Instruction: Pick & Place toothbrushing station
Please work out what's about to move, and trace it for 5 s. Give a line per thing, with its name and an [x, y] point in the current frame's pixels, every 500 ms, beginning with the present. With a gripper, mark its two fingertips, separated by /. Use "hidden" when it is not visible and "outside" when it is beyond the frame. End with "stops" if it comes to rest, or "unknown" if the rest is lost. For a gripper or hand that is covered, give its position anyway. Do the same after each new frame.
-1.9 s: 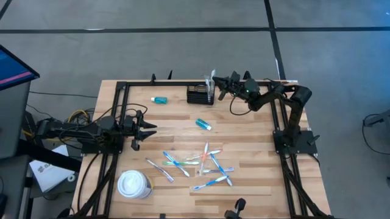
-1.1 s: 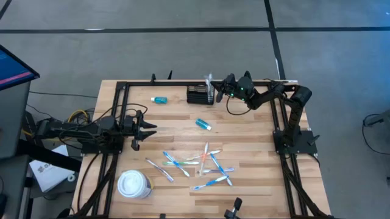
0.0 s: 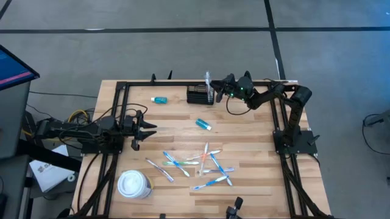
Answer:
robot's right gripper: [210, 83]/[211, 81] [209, 83]/[212, 80] [211, 82]/[213, 79] [217, 88]/[220, 85] [219, 101]/[221, 96] [216, 118]/[216, 113] [214, 136]/[213, 131] [213, 147]/[211, 142] [206, 159]/[203, 155] [205, 166]/[202, 163] [205, 166]/[201, 162]

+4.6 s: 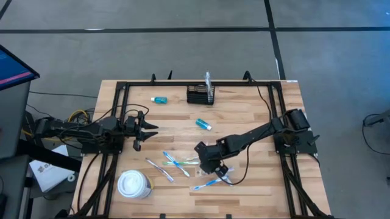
white wrapped toothbrush: [204, 159] [204, 159] [204, 159] [204, 159] [203, 159] [203, 159] [203, 159] [202, 158] [201, 153] [200, 147] [203, 130]
robot's right gripper: [205, 166]/[201, 163] [205, 166]/[201, 162] [204, 168]/[200, 164] [204, 168]/[200, 164] [204, 168]/[200, 164] [202, 167]/[201, 166] [201, 166]/[200, 165] [198, 161]/[198, 161] [196, 153]/[196, 153] [200, 146]/[200, 146] [202, 128]/[202, 128]

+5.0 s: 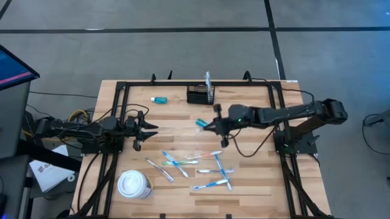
white wrapped toothbrush: [203, 130] [203, 116] [210, 99] [215, 89] [217, 82] [216, 81] [215, 79] [214, 78] stops
robot's right gripper: [202, 128]/[202, 128] [203, 112]/[203, 112] [208, 97]/[208, 97] [216, 86]/[216, 86] [217, 79]/[217, 79] [216, 76]/[216, 76] [216, 72]/[216, 72] [215, 72]/[215, 72] stops

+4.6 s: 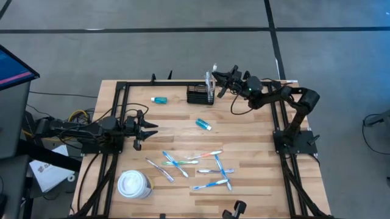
white wrapped toothbrush: [213, 78] [211, 78] [210, 78] [208, 81] [207, 81] [207, 81] [207, 81] [208, 83] [209, 84] [210, 86] [213, 87]
robot's right gripper: [213, 72]/[213, 72] [212, 71]/[212, 71] [210, 71]/[210, 71] [206, 74]/[206, 74] [206, 75]/[206, 75] [206, 75]/[206, 75] [206, 75]/[206, 75] [207, 78]/[207, 78] [208, 80]/[208, 80] [210, 81]/[210, 81] [214, 83]/[214, 83]

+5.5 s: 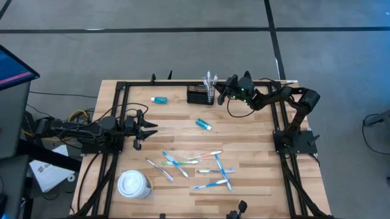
robot's right gripper: [213, 85]/[214, 84] [212, 87]/[213, 85] [214, 89]/[216, 85] [221, 100]/[224, 95] [222, 114]/[223, 110] [218, 126]/[219, 122] [214, 130]/[215, 126] [211, 134]/[212, 130] [209, 132]/[210, 128] [210, 130]/[211, 126] [209, 126]/[210, 123]

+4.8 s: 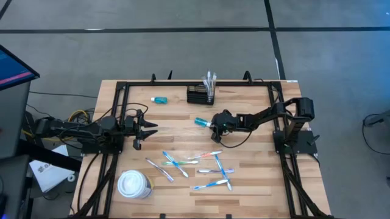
teal bottle with white cap: [203, 122] [203, 123] [201, 123] [197, 123] [196, 126] [193, 129] [190, 127] [185, 125] stops
robot's left gripper: [158, 126]/[158, 130] [158, 126]/[158, 131] [158, 126]/[158, 130] [158, 126]/[158, 130] [160, 124]/[160, 128] [170, 123]/[171, 128] [180, 122]/[181, 126] [181, 123]/[181, 127] [177, 122]/[177, 126] stops
robot's right gripper: [210, 127]/[212, 124] [208, 127]/[210, 123] [203, 129]/[205, 125] [204, 128]/[205, 125] [201, 129]/[202, 127] [199, 131]/[199, 128] [195, 130]/[196, 127] [188, 128]/[189, 125] stops

